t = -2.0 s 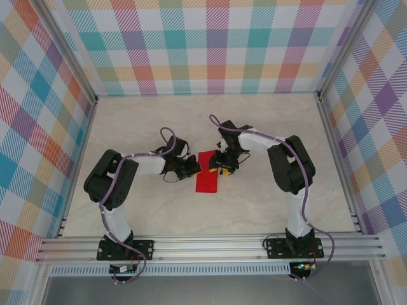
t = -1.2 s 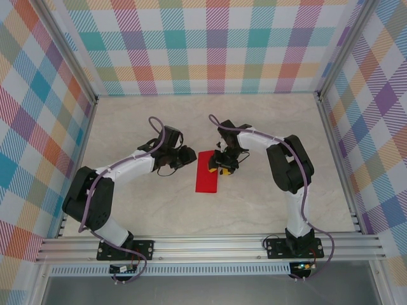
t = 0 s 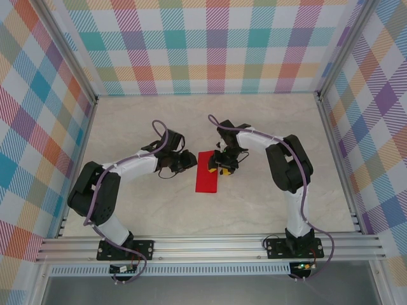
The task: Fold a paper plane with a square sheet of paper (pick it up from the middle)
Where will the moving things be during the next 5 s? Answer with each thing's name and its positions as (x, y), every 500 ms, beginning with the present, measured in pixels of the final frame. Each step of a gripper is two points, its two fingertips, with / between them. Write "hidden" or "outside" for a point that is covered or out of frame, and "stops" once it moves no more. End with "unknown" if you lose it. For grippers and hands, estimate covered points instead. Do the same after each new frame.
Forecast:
robot's left gripper: (193, 165)/(196, 164) (196, 167)/(197, 166) (201, 169)/(201, 169) stops
robot's right gripper: (212, 171)/(222, 174) (212, 171)/(222, 174) (212, 172)/(222, 174) (211, 171)/(222, 174) (222, 161)/(225, 162) (213, 163)/(214, 164) (211, 170)/(213, 171) (214, 174)/(216, 175) (215, 175)/(217, 176) (211, 180)/(213, 181) (212, 181)/(214, 182)

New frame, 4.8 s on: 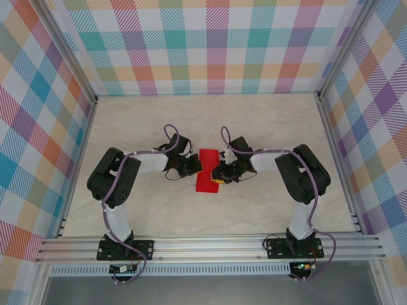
robot's right gripper: (211, 180)/(213, 180) (212, 184)/(214, 185) (211, 184)/(213, 185) (212, 188)/(214, 189) (214, 191)/(216, 192) (215, 185)/(217, 186) (213, 167)/(215, 168) (215, 169)/(217, 170) (217, 165)/(219, 166) stops

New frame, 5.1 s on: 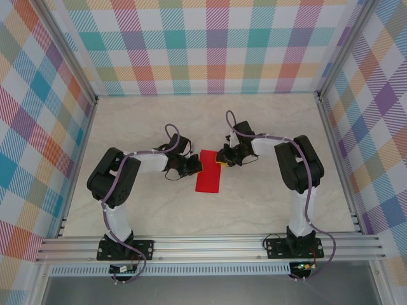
robot's left gripper: (202, 171)/(202, 171) (202, 171)/(202, 171) (202, 171)/(202, 171) (202, 171)/(202, 171) (202, 171)/(202, 171) (202, 171)/(202, 171) (202, 171)/(202, 171) (202, 171)/(202, 171) (202, 171)/(202, 171) (201, 172)/(201, 172) (194, 169)/(201, 165)
robot's right gripper: (216, 162)/(218, 163) (213, 156)/(216, 157) (214, 155)/(216, 156) (215, 152)/(217, 154) (216, 151)/(218, 152) (218, 152)/(221, 153) (213, 185)/(216, 186) (213, 189)/(216, 190) (213, 188)/(216, 190) (213, 190)/(216, 192) (215, 173)/(221, 175)

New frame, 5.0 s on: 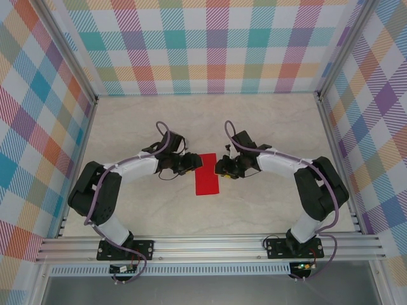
robot's left gripper: (194, 169)/(201, 166) (191, 177)/(199, 171) (192, 177)/(200, 171) (194, 178)/(201, 173) (197, 177)/(202, 173) (199, 173)/(203, 170) stops
robot's right gripper: (215, 173)/(221, 175) (212, 171)/(218, 173) (212, 173)/(218, 175) (212, 173)/(218, 175) (213, 173)/(218, 175) (212, 172)/(218, 174) (215, 175)/(228, 176) (214, 183)/(228, 177) (197, 194)/(209, 185) (197, 194)/(207, 186) (202, 189)/(205, 186)

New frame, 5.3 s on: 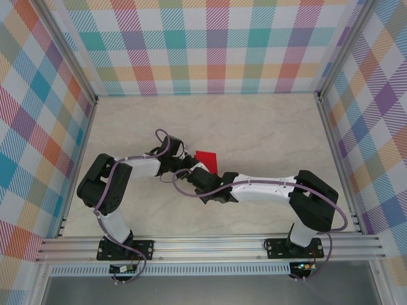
robot's left gripper: (199, 171)/(202, 169) (187, 167)/(195, 160) (186, 174)/(193, 170) (192, 179)/(198, 176) (194, 179)/(199, 176) (197, 179)/(202, 176) (198, 179)/(203, 177) (198, 180)/(203, 178) (198, 180)/(203, 178) (200, 180)/(204, 178) (201, 178)/(205, 176)
robot's right gripper: (205, 186)/(206, 186) (209, 182)/(210, 181) (215, 179)/(216, 179) (215, 177)/(216, 176) (211, 176)/(213, 175) (212, 176)/(214, 176) (214, 175)/(215, 174) (214, 175)/(216, 174) (215, 174)/(216, 173) (216, 169)/(219, 168) (209, 181)/(215, 179)

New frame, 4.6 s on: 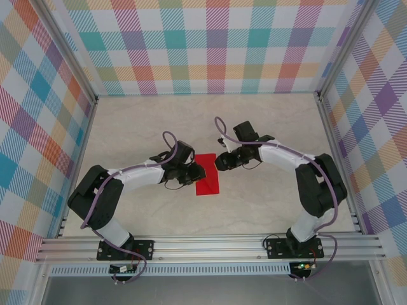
robot's right gripper: (215, 167)/(220, 166) (207, 182)/(213, 180) (209, 182)/(211, 181) (212, 177)/(212, 177) (213, 179)/(214, 179) (214, 180)/(216, 180) (214, 178)/(216, 178) stops

